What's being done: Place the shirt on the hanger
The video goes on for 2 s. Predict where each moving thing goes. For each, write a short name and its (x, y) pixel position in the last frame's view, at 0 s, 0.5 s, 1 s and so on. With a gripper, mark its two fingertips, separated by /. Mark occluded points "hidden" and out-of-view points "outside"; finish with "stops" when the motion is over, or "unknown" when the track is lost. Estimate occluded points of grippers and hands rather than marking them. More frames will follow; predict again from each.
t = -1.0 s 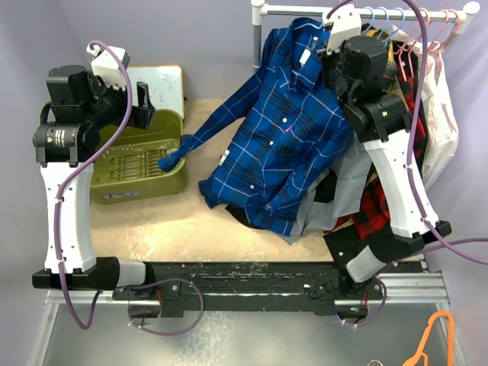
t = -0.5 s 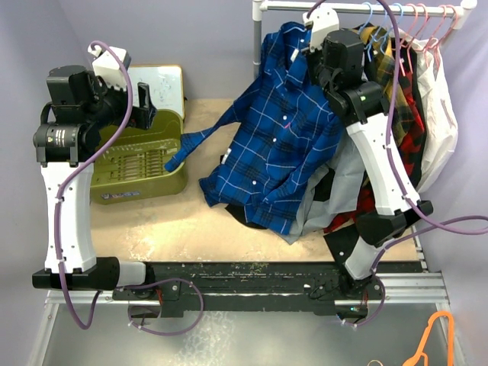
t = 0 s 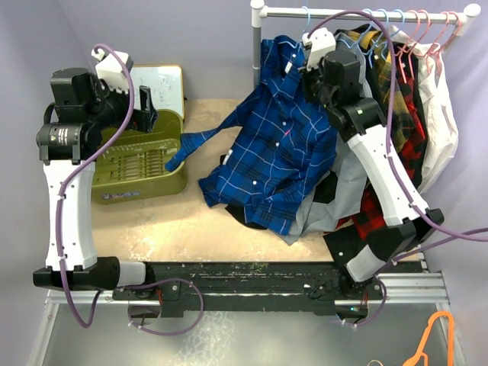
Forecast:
robot's left gripper: (126, 105)/(157, 113) (155, 128)/(179, 141) (195, 146)/(200, 150) (217, 121)/(217, 121) (203, 134)/(222, 150)
robot's right gripper: (306, 81)/(307, 80) (305, 107)/(308, 106) (305, 118)/(309, 117) (308, 127)/(310, 127) (304, 125)/(335, 122)

